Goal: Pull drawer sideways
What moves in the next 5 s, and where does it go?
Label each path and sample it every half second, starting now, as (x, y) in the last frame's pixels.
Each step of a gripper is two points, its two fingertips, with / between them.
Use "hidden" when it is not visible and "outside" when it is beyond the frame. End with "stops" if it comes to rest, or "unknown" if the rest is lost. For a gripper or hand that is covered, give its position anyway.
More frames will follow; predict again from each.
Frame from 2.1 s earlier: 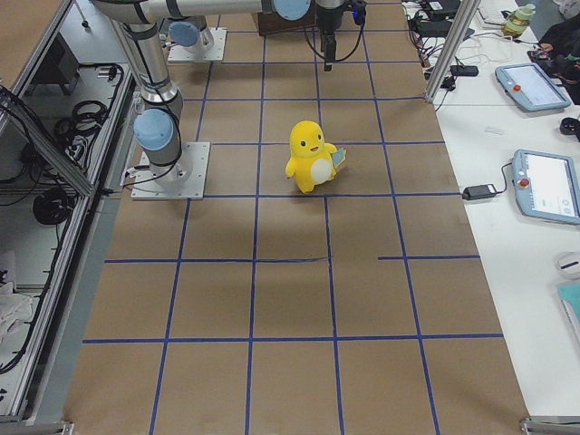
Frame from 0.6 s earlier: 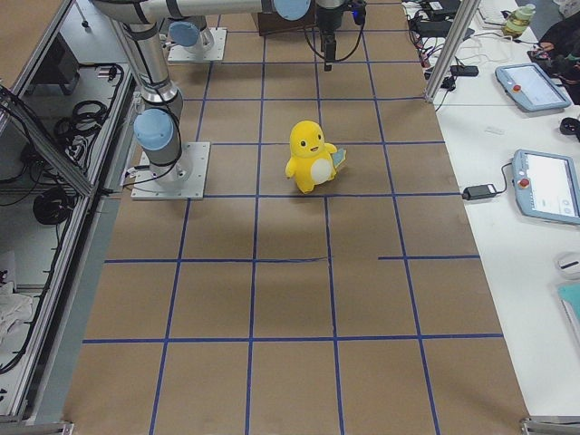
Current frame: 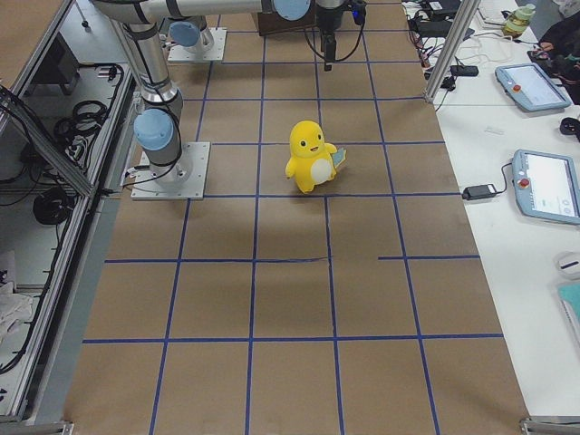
robot's left gripper: outside outside outside outside/(310, 5) outside/(309, 15) outside/(308, 17) outside/(308, 8) outside/(307, 7) outside/(305, 7) stops

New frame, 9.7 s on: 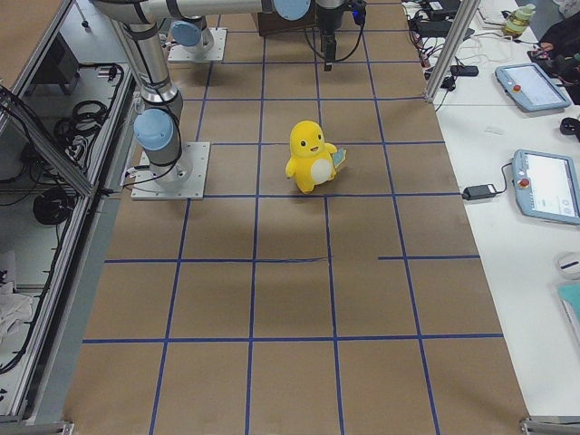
robot's left gripper: outside outside outside/(300, 1) outside/(301, 2) (301, 1)/(302, 4) (303, 4)/(304, 7) (304, 7)/(304, 10) (304, 9)/(304, 13) stops

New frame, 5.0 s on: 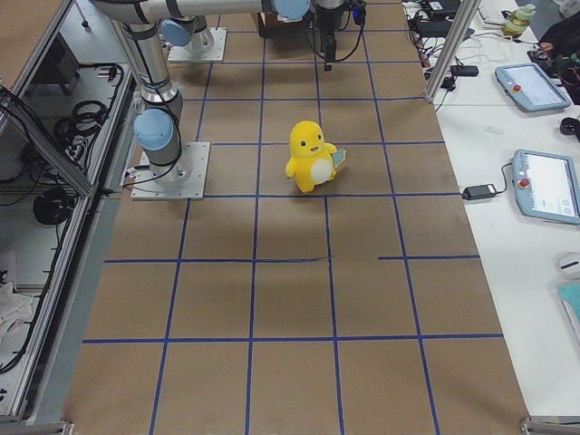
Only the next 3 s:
robot's left gripper: (305, 12)/(305, 15) (305, 13)/(305, 17) (306, 10)/(307, 23) (317, 15)/(322, 32) outside/(329, 12) outside outside

